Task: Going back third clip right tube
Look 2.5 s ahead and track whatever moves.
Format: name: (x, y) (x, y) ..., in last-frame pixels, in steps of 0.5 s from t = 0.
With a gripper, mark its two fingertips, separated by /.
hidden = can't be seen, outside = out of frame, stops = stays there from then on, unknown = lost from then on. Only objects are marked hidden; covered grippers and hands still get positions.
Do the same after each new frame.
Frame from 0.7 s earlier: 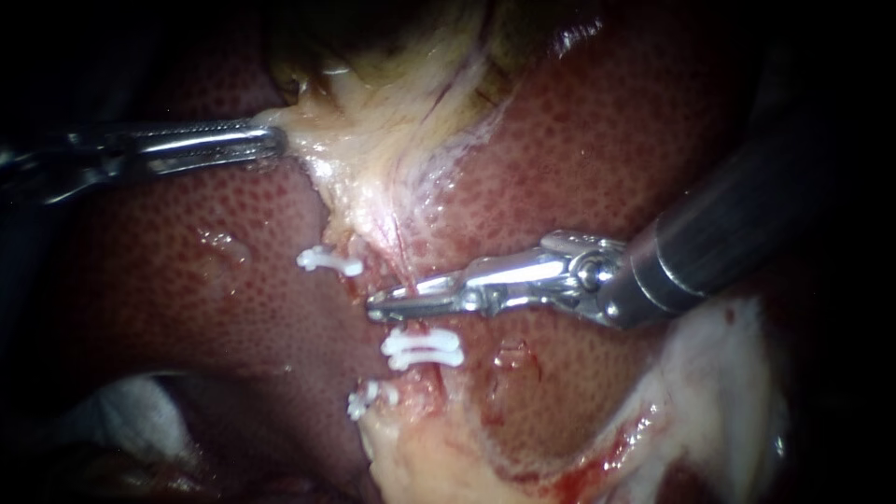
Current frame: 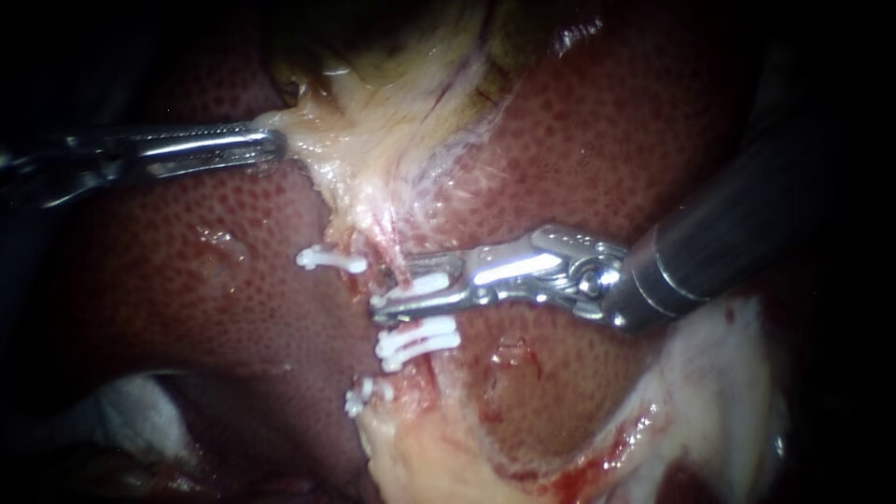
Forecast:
white surgical clip: (410, 290) (407, 288) (404, 287) (400, 286) (421, 288) (442, 290)
green gallbladder: (396, 87) (397, 88) (397, 89) (398, 90) (407, 85) (416, 81)
left gripper: (281, 133)/(284, 147) (281, 134)/(284, 149) (280, 136)/(283, 151) (280, 137)/(283, 153) (328, 155)/(331, 171) (375, 174)/(379, 189)
right gripper: (375, 277)/(375, 318) (419, 266)/(421, 318) (462, 254)/(467, 318) (505, 242)/(512, 318) (522, 244)/(530, 319) (538, 245)/(547, 321)

